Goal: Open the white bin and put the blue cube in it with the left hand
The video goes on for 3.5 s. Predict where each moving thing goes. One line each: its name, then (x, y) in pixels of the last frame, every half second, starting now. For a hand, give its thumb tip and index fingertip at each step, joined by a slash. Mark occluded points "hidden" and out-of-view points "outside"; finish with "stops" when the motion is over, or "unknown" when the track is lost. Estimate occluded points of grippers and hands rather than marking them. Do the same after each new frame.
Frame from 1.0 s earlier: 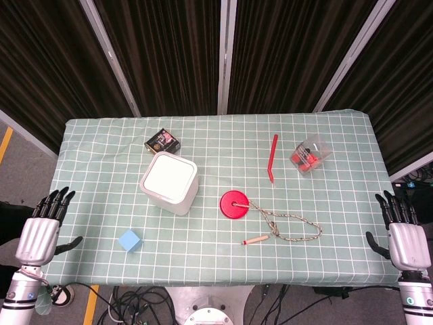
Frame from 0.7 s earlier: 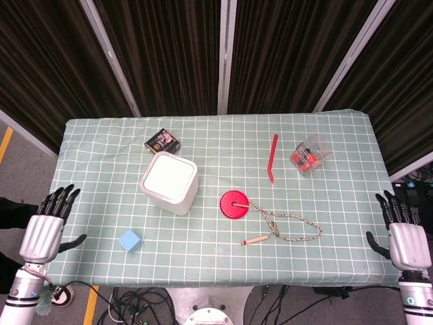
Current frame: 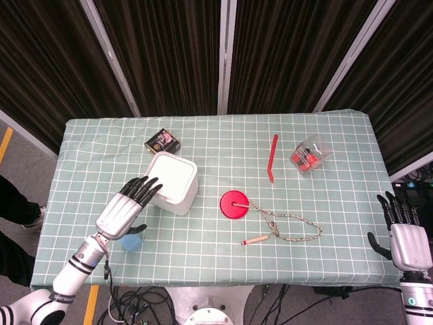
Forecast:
blue cube: (130, 241) (130, 241) (130, 241) (130, 241) (130, 241) (130, 241) (128, 236) (130, 195)
white bin lid: (169, 177) (169, 177) (168, 167) (173, 158) stops
left robot hand: (145, 226)/(162, 186) (150, 227)/(168, 188) (143, 221)/(156, 179) (123, 248)/(135, 205) (123, 257)/(135, 219) (128, 254)/(138, 226) (129, 247)/(134, 225) (133, 208)/(134, 185)

